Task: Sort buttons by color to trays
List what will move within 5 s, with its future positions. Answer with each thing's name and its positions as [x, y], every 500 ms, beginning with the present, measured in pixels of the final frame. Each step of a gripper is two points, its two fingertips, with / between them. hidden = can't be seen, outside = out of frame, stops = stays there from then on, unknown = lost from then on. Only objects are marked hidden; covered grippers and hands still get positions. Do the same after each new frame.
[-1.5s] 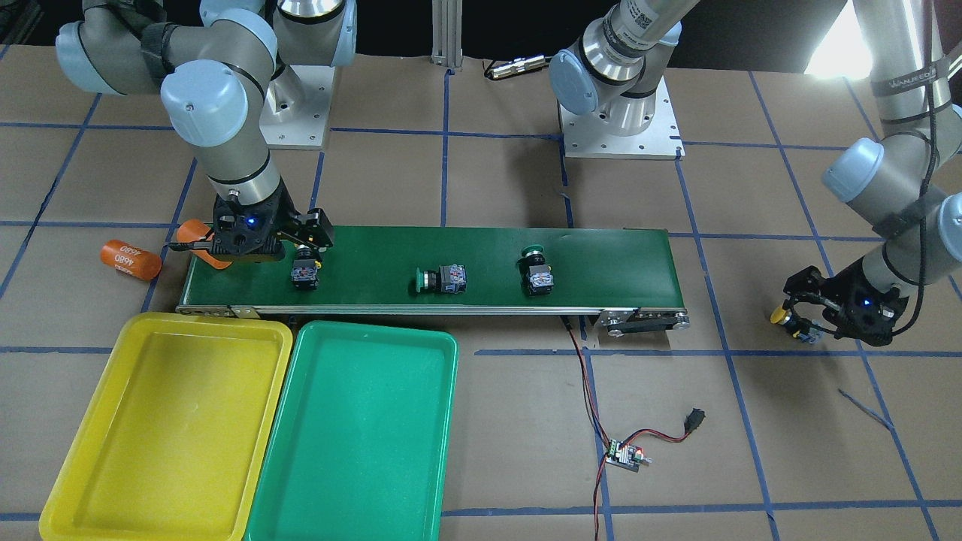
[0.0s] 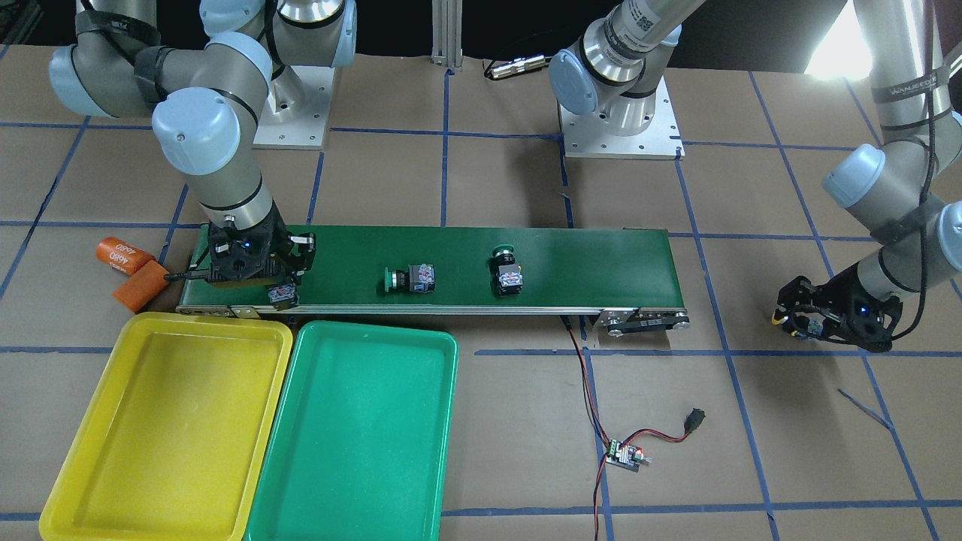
yellow-capped push button: [283, 287] [253, 356] [247, 378] stops
green-capped push button: [409, 280] [399, 280] [389, 280] [380, 279] [368, 278] [358, 278] [348, 278] [337, 278] [328, 278] [319, 278] [310, 279]
green-capped push button: [507, 270] [497, 270] [486, 270] [478, 270] [467, 269] [457, 269] [448, 269] [439, 269] [430, 269] [420, 269] [410, 269]
yellow-capped push button: [797, 323] [770, 303] [664, 278] [625, 273] [599, 276] [586, 277] [577, 277] [568, 277] [559, 277] [550, 277] [541, 277]
robot's left gripper: [813, 335]/[775, 317] [787, 309]/[747, 304] [686, 278]/[644, 282] [632, 270]/[589, 272] [650, 269]/[594, 270] [688, 234]/[620, 234] [702, 225]/[632, 226] [706, 225]/[635, 225] [712, 220]/[640, 221] [709, 212]/[638, 213] [710, 211]/[639, 212]
robot's right gripper: [297, 279]/[272, 282] [266, 346]/[240, 348] [265, 365]/[226, 367] [275, 325]/[214, 328] [290, 269]/[232, 281] [294, 267]/[237, 287] [294, 266]/[238, 286] [294, 258]/[242, 288] [284, 253]/[255, 297] [286, 253]/[271, 299] [289, 255]/[277, 302]

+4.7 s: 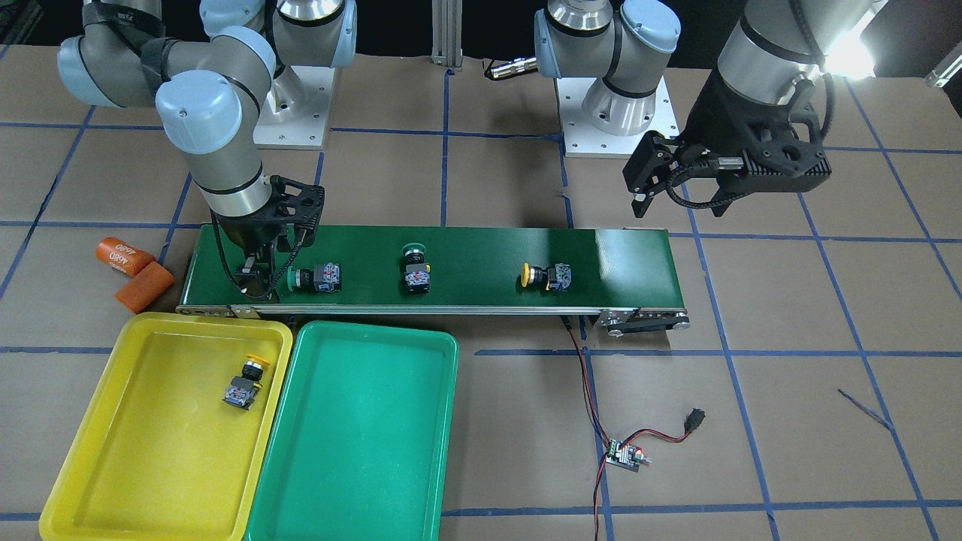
green-capped push button: [314, 278] [306, 281] [298, 283] [294, 295] [308, 338] [321, 382] [325, 396] stops
green-capped push button: [415, 269] [406, 269] [398, 269] [389, 269] [378, 269] [367, 269] [358, 269] [349, 269] [338, 269] [326, 269] [314, 269]
yellow-capped push button: [546, 277] [538, 277] [529, 277] [521, 277] [509, 277] [498, 277] [489, 277] [481, 277] [471, 277] [459, 277] [447, 277]
robot's right gripper: [287, 253]/[274, 299] [290, 256]/[278, 303] [288, 266]/[279, 302] [281, 284]/[277, 300] [278, 319]/[272, 338] [304, 358]/[300, 384] [300, 343]/[287, 399] [261, 320]/[218, 371] [284, 268]/[225, 292] [318, 252]/[264, 261] [323, 255]/[269, 260]

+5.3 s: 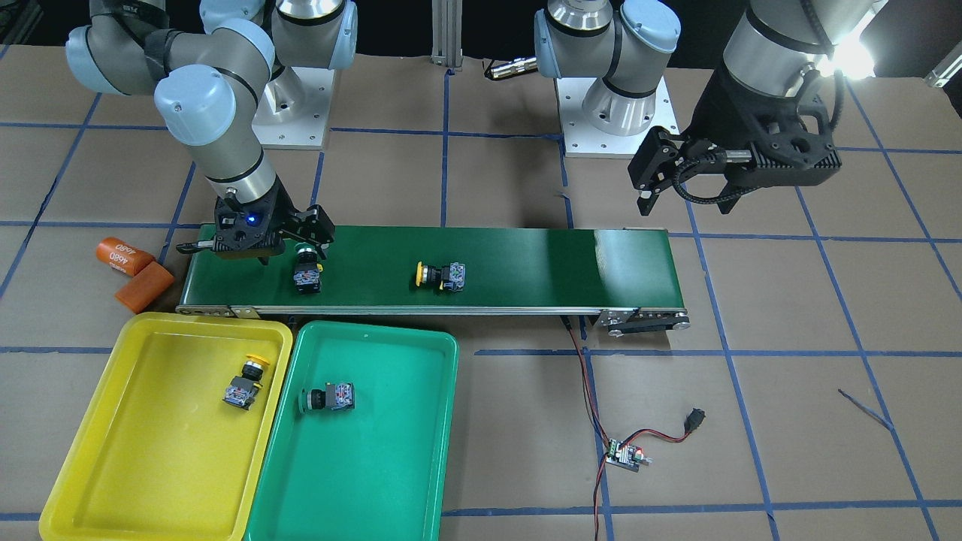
green-capped push button: [307, 269] [297, 269] [302, 290] [326, 339] [358, 404] [390, 468] [400, 487] stops
yellow-capped push button: [440, 277] [431, 277] [420, 277] [410, 276] [400, 276] [389, 275] [380, 275] [371, 275] [361, 275] [352, 275] [343, 275]
robot's right gripper: [323, 255]/[270, 260] [320, 261]/[276, 265] [314, 273]/[290, 277] [341, 341]/[316, 349] [380, 379]/[326, 397] [352, 333]/[293, 349] [320, 271]/[264, 294] [311, 246]/[272, 284] [293, 241]/[275, 285] stops

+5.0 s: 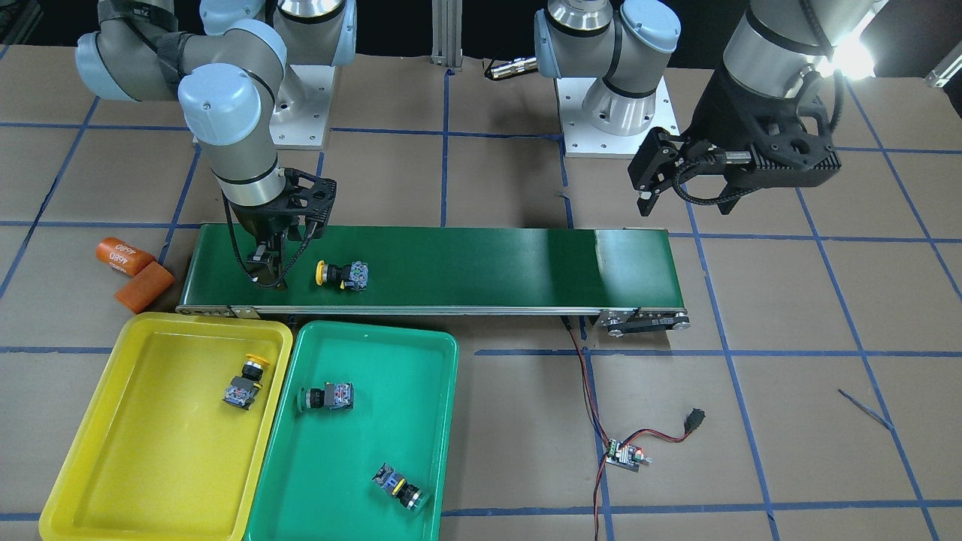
yellow-capped push button: [343, 275] [332, 275] [322, 275] [313, 275] [291, 298] [269, 324] [237, 358] [194, 406] [170, 433] [167, 437] [164, 442]
robot's right gripper: [297, 242]/[282, 287] [300, 244]/[286, 288] [300, 245]/[287, 289] [300, 248]/[287, 289] [294, 258]/[285, 287] [279, 283]/[275, 299] [217, 358]/[208, 377] [204, 374]/[188, 406] [214, 347]/[176, 401] [261, 259]/[209, 305] [279, 187]/[210, 202]

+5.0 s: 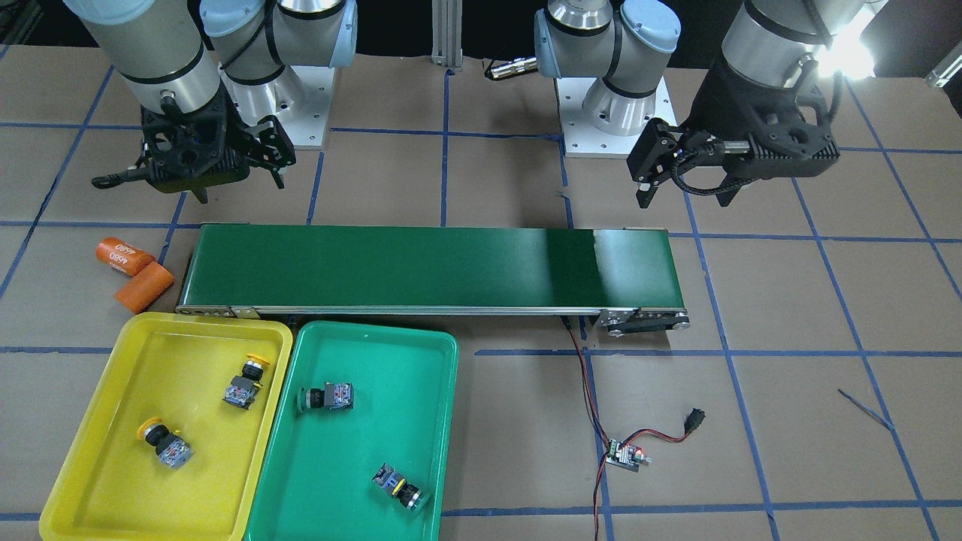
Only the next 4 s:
robot's left gripper: [715, 201]/[643, 202] [716, 195]/[644, 196] [712, 191]/[640, 191] [712, 188]/[640, 187] [721, 187]/[650, 187] [728, 187]/[656, 187] stops
robot's right gripper: [280, 185]/[210, 199] [297, 168]/[229, 162] [293, 172]/[225, 165] [296, 167]/[228, 160] [309, 162]/[241, 156] [317, 160]/[249, 155] [319, 161]/[251, 157] stops

